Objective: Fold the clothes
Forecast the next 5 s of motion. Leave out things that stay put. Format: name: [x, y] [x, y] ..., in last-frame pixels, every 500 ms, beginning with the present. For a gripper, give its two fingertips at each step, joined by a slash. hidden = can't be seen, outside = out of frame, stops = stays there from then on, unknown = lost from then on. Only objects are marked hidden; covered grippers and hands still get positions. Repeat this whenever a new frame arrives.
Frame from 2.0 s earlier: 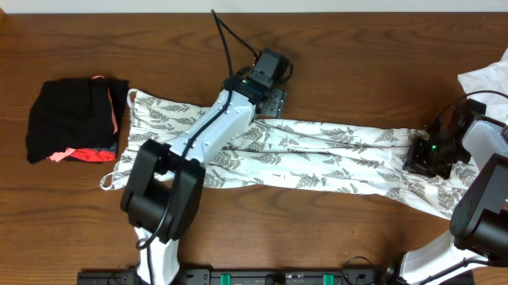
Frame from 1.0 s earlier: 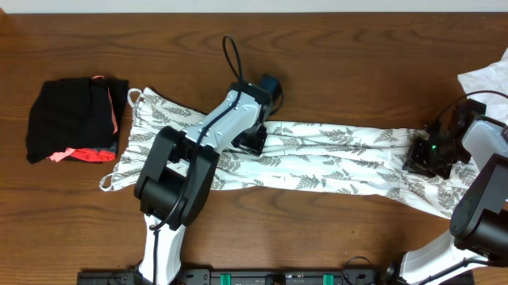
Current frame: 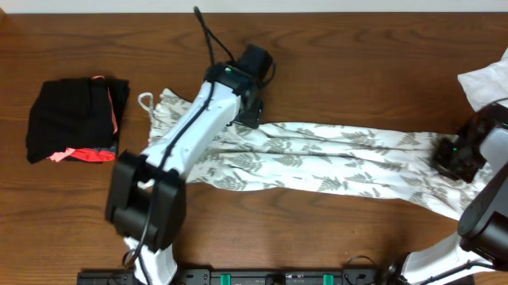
white fern-print dress: [311, 158] [324, 162] [324, 162] [324, 162] [324, 162] [324, 162] [324, 162] [324, 158] stops
robot's left gripper: [223, 107]/[252, 117] [224, 97]/[255, 106] [228, 99]/[257, 104] [230, 112]/[246, 109] [225, 116]/[240, 113] [213, 115]/[229, 115] [223, 159]/[232, 159] [233, 155]/[241, 155] [220, 141]/[228, 140] [213, 132]/[228, 130] [221, 117]/[236, 116]
robot's right gripper: [435, 167]/[440, 171] [454, 176]/[458, 180] [454, 176]/[458, 180] [454, 176]/[458, 180] [453, 176]/[457, 180] [453, 176]/[457, 180] [453, 176]/[457, 180] [452, 176]/[457, 180] [451, 175]/[456, 180] [451, 175]/[456, 180] [447, 172]/[452, 176]

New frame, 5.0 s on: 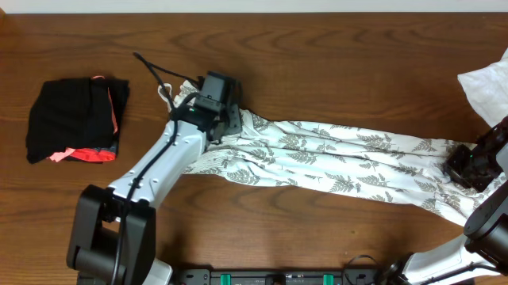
white fern-print dress: [322, 157] [322, 157] [320, 157] [307, 153] [295, 150] [292, 149] [292, 149] [292, 148] [298, 149] [305, 149] [312, 150]
robot's left gripper: [221, 117]/[236, 116] [253, 127]/[265, 128] [255, 135]/[267, 136] [221, 124]/[233, 123] [206, 121]/[218, 118] [206, 121]/[218, 118] [206, 121]/[218, 118] [206, 121]/[218, 118] [206, 121]/[218, 118] [207, 121]/[221, 118] [217, 121]/[234, 118]
robot's right gripper: [447, 172]/[452, 176] [447, 172]/[452, 177] [445, 171]/[451, 177] [450, 154]/[464, 167] [472, 164]/[488, 177] [463, 177]/[481, 192] [460, 178]/[478, 192] [459, 162]/[472, 176] [450, 161]/[451, 162] [463, 162]/[463, 162] [497, 150]/[497, 150]

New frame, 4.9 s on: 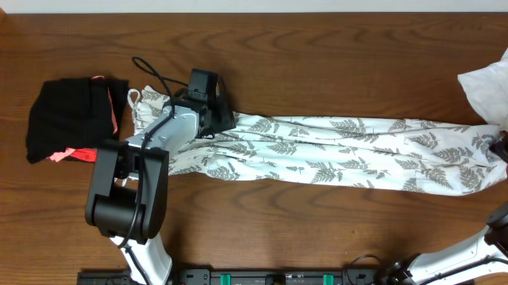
white fern-print dress: [311, 150] [316, 151] [319, 151] [311, 149] [290, 147] [261, 146] [246, 146] [241, 146] [238, 146] stops
robot's left gripper: [216, 121]/[233, 117] [218, 122]/[235, 118] [218, 122]/[235, 119] [218, 122]/[235, 119] [217, 122]/[234, 119] [206, 115]/[224, 112] [199, 109]/[218, 107] stops
robot's right gripper: [496, 148]/[496, 148] [506, 154]/[506, 154] [504, 143]/[504, 143] [473, 113]/[473, 113] [405, 101]/[405, 101] [343, 103]/[343, 103] [305, 108]/[305, 108] [271, 126]/[271, 126] [252, 140]/[254, 139] [261, 135]/[270, 132] [326, 139]/[337, 139]

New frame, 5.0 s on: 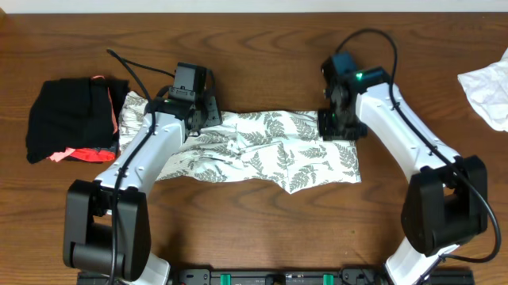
white fern-print dress: [237, 146] [237, 146] [234, 146] [234, 146] [234, 146] [234, 146] [235, 145] [235, 145] [250, 144] [274, 143] [298, 142]
robot's left gripper: [197, 110]/[217, 108] [197, 110]/[217, 108] [197, 110]/[217, 108] [216, 113]/[234, 114] [273, 135]/[291, 142] [283, 149]/[301, 155] [257, 154]/[274, 160] [223, 139]/[240, 142] [216, 129]/[234, 131] [217, 116]/[236, 118] [213, 121]/[237, 121]
robot's right gripper: [326, 139]/[337, 139] [315, 157]/[316, 157] [304, 146]/[306, 146] [321, 141]/[321, 141] [321, 151]/[321, 151] [323, 152]/[323, 152] [330, 152]/[330, 152] [330, 152]/[330, 152] [332, 152]/[332, 152] [352, 148]/[352, 148] [402, 149]/[402, 149]

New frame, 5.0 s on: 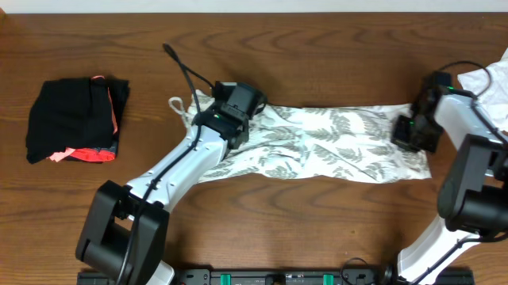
white fern-print dress: [298, 142] [322, 142] stops
robot's left gripper: [213, 121]/[237, 121] [200, 121]/[229, 116] [206, 137]/[229, 135] [179, 135]/[208, 138] [184, 157]/[212, 166] [195, 158]/[221, 172] [209, 162]/[223, 174] [213, 149]/[223, 158] [211, 140]/[222, 147] [210, 140]/[223, 145] [205, 128]/[229, 135]
robot's right gripper: [402, 149]/[402, 149] [419, 154]/[419, 154] stops

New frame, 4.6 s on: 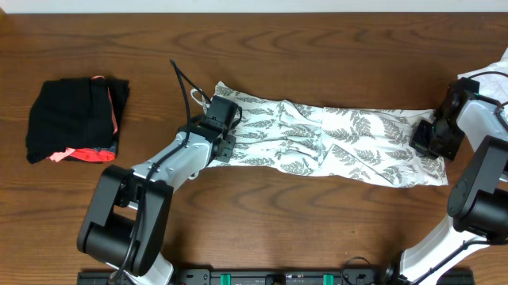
white fern-print dress: [322, 141] [322, 141] [321, 142] [321, 142] [321, 142] [321, 142] [320, 142] [315, 141] [294, 136] [272, 130] [261, 129]
robot's left gripper: [209, 139]/[223, 144] [207, 127]/[230, 133] [203, 142]/[224, 145] [193, 130]/[217, 130] [213, 122]/[237, 121] [201, 125]/[224, 122] [229, 130]/[231, 130] [208, 116]/[209, 116] [188, 109]/[188, 109] [171, 94]/[172, 94] [196, 97]/[196, 96]
robot's right gripper: [419, 155]/[419, 155] [419, 155]/[419, 155] [419, 155]/[419, 155] [419, 155]/[419, 155] [419, 155]/[419, 155] [419, 155]/[419, 155] [419, 156]/[419, 156] [412, 154]/[412, 154] [412, 116]/[412, 116] [420, 115]/[420, 115] [419, 117]/[419, 117]

